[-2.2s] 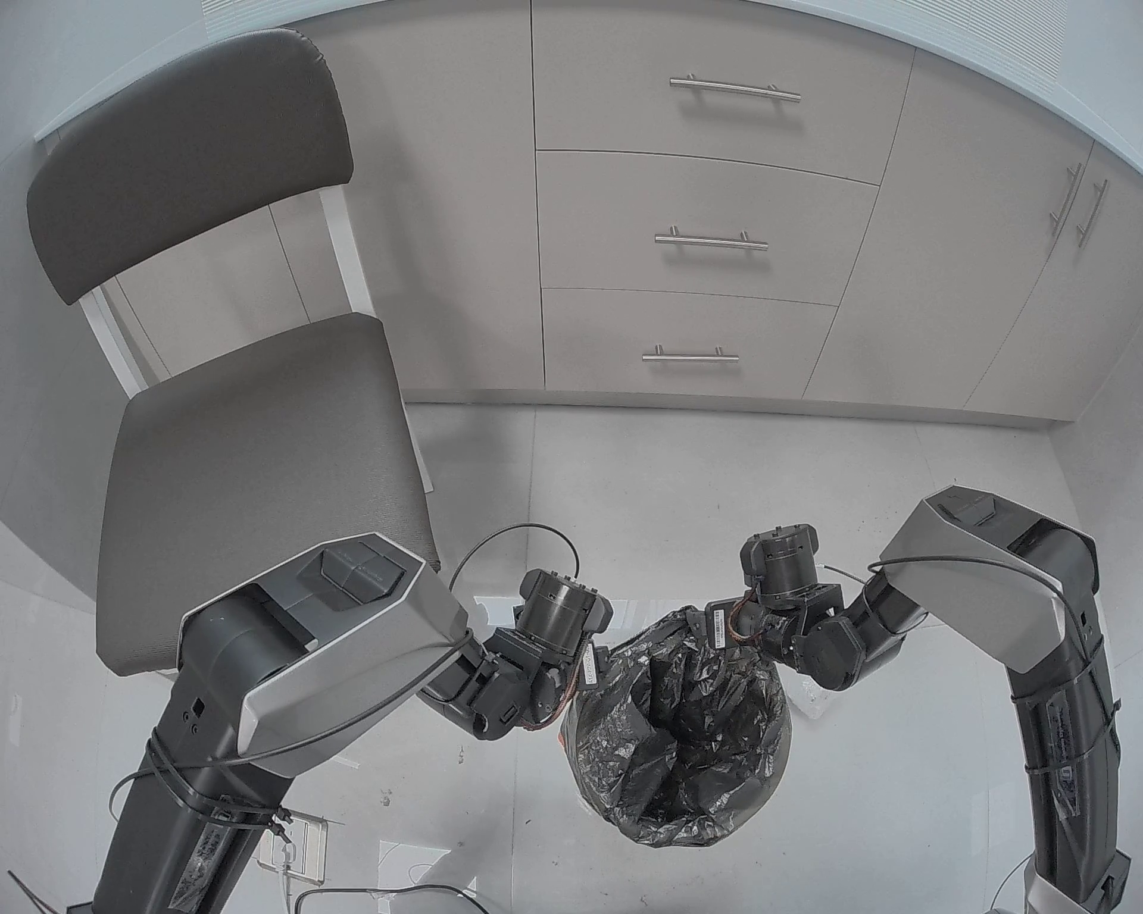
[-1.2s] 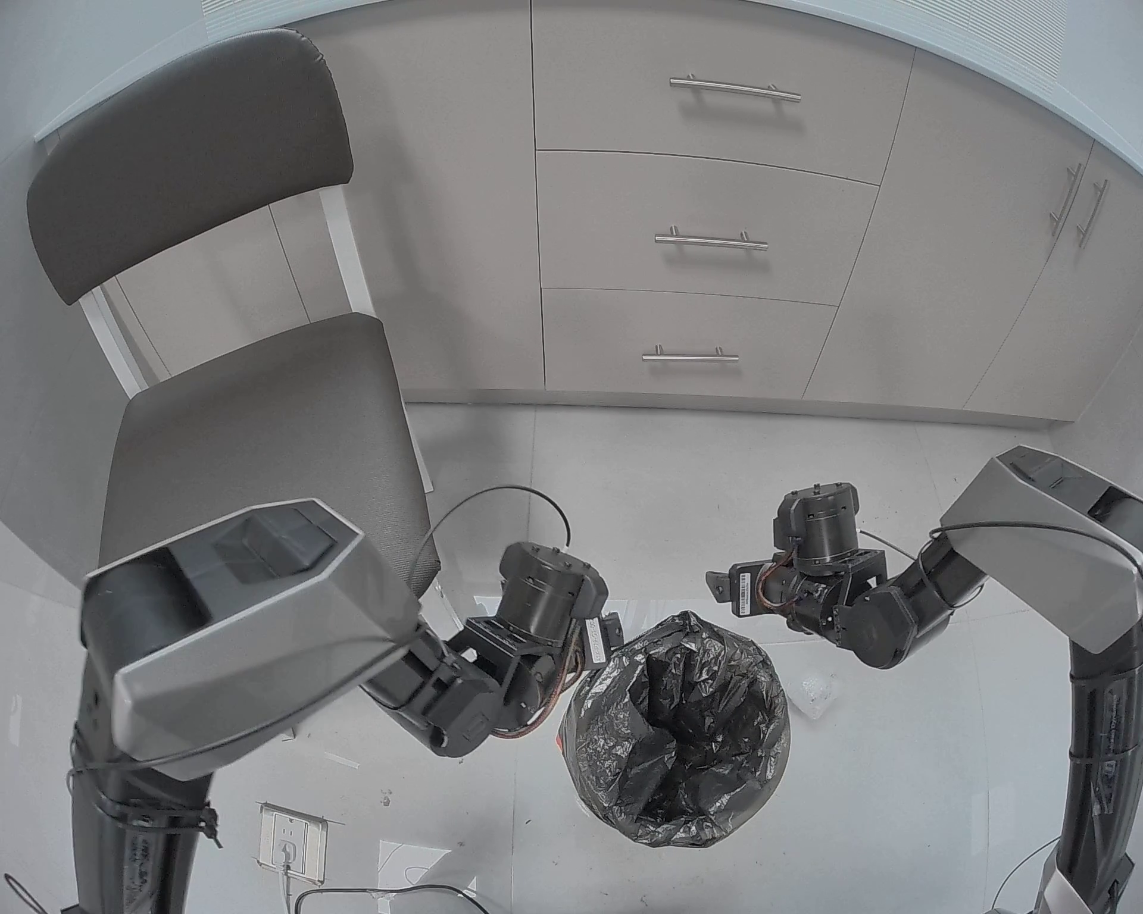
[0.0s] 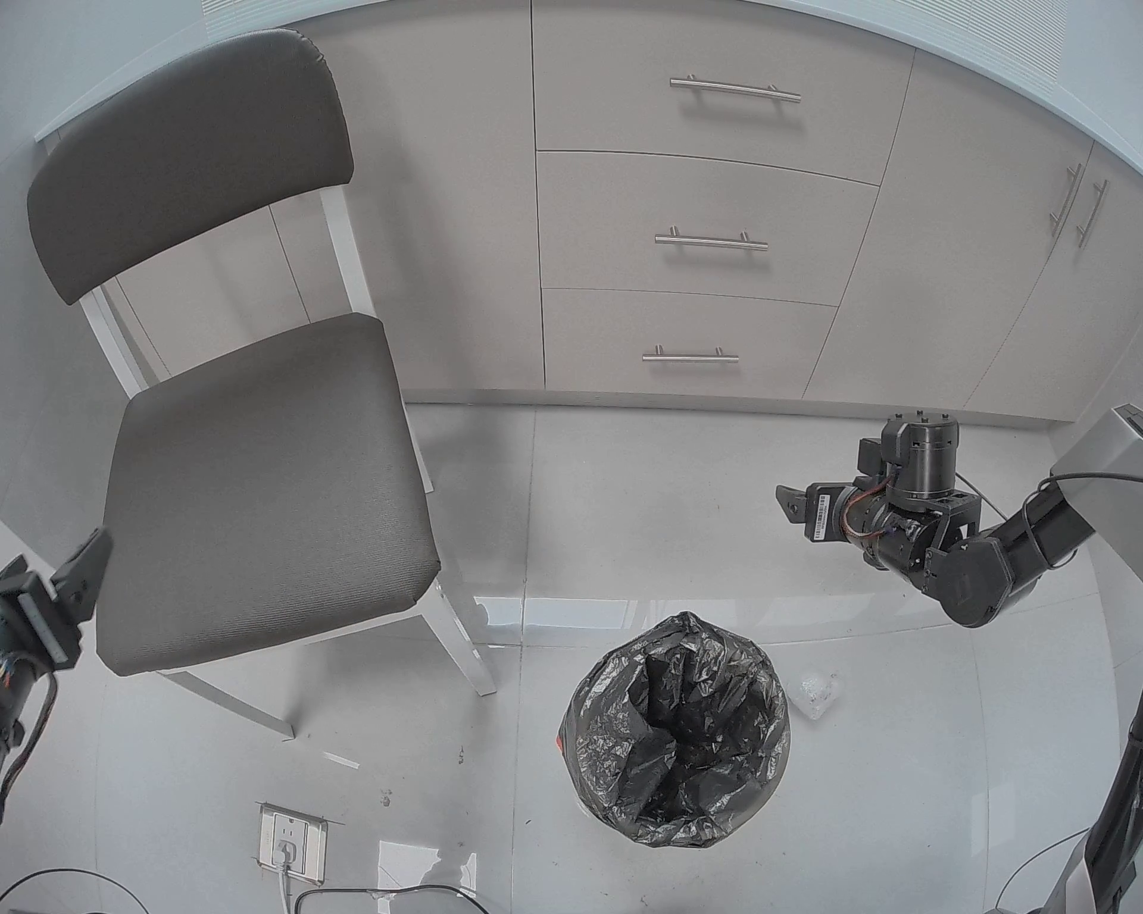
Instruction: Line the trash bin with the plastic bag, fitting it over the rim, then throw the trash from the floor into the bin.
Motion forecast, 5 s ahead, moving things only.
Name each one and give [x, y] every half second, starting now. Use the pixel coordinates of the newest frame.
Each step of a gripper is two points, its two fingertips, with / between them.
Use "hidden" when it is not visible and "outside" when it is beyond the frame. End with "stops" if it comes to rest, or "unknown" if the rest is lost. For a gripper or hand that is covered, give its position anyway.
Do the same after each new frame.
robot's left gripper: [24, 567]/[103, 540] outside outside/[61, 760] [34, 762]/[111, 793] [42, 765]/[121, 802] stops
robot's right gripper: [786, 491]/[863, 490] [790, 497]/[867, 496] [784, 473]/[861, 475] [769, 432]/[843, 437] [772, 472]/[839, 471] [791, 571]/[852, 562] [792, 639]/[849, 621] [784, 663]/[840, 640] [786, 668]/[842, 644] [784, 694]/[839, 668] [785, 699]/[840, 672]

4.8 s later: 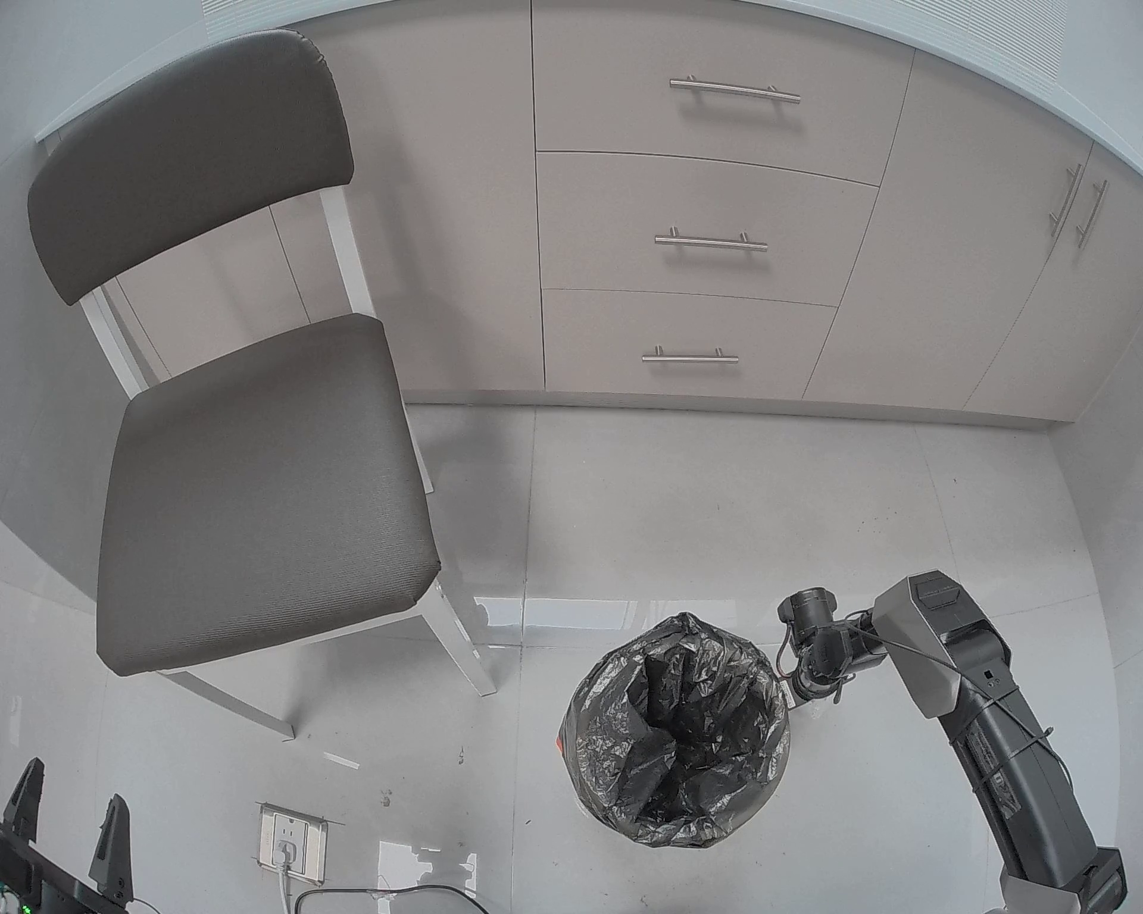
crumpled white tissue: [814, 696] [814, 696] [814, 698] [817, 702] [818, 669] [819, 625] [820, 582] [785, 637] [751, 693] [720, 739] [701, 749]
robot's left gripper: [41, 765]/[118, 799] [41, 765]/[118, 799] [41, 765]/[117, 798] [38, 764]/[113, 795] [35, 765]/[109, 792] [31, 764]/[103, 787] stops
robot's right gripper: [786, 701]/[841, 673] [783, 698]/[838, 672] [806, 688]/[816, 683] [810, 691]/[820, 688] [844, 646]/[855, 644] [873, 482]/[887, 482] [796, 553]/[814, 546] [736, 693]/[752, 682] [700, 718]/[715, 707] [697, 723]/[712, 711] [661, 741]/[744, 682]

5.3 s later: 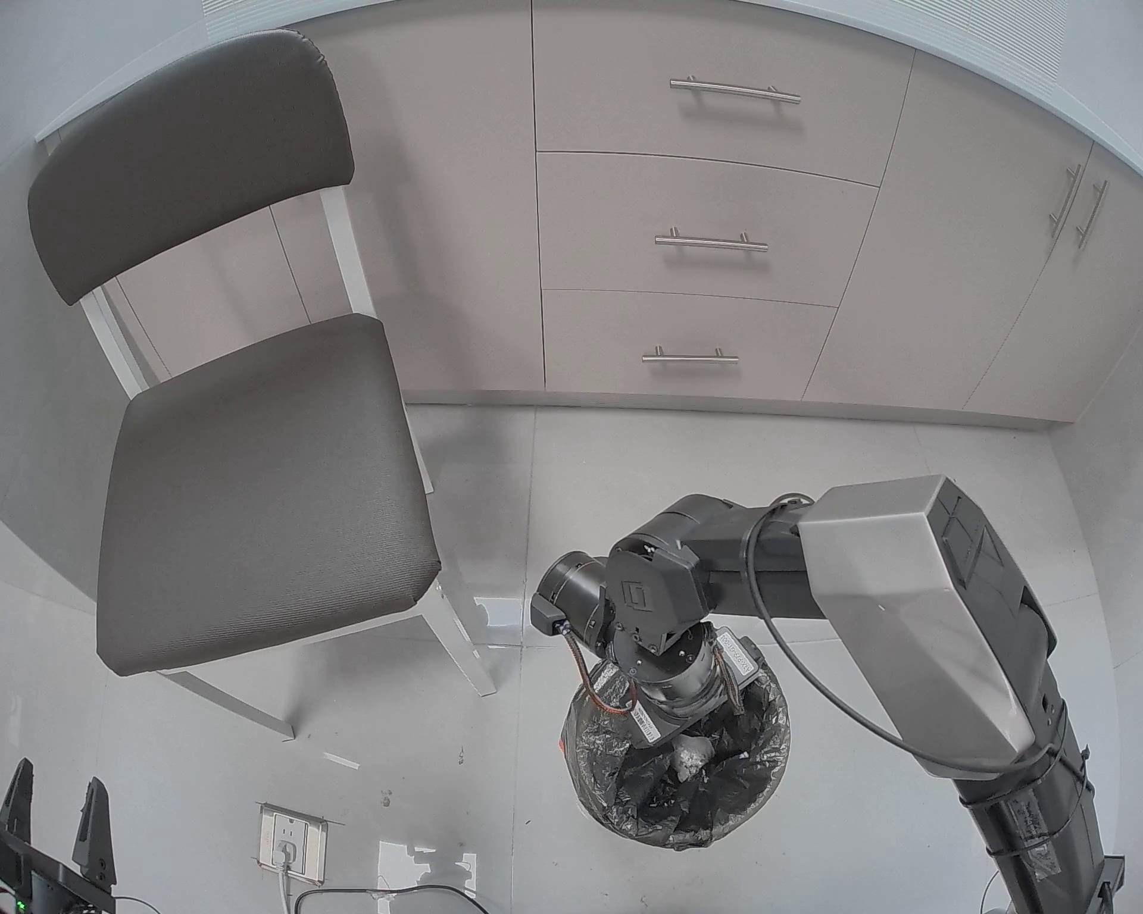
robot's left gripper: [30, 765]/[97, 783] [30, 765]/[97, 783] [30, 765]/[98, 784] [41, 766]/[119, 800] [49, 765]/[132, 810] stops
robot's right gripper: [664, 734]/[747, 675] [654, 735]/[736, 677] [684, 696]/[769, 638] [746, 614]/[844, 554] [920, 446]/[1009, 362] outside outside outside outside outside [1070, 774]/[1132, 731]

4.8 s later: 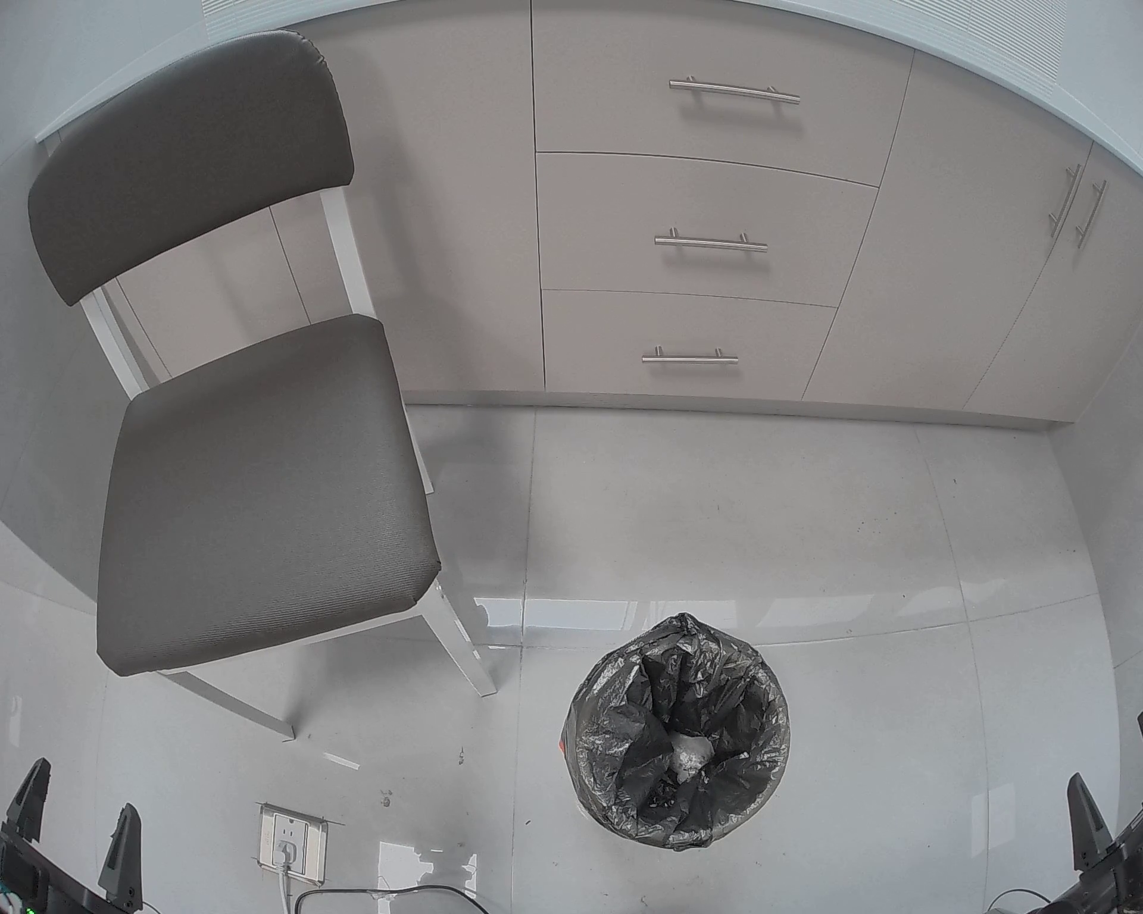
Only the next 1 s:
robot's right gripper: [1080, 773]/[1142, 715] [1067, 777]/[1129, 735] [1068, 776]/[1129, 735]

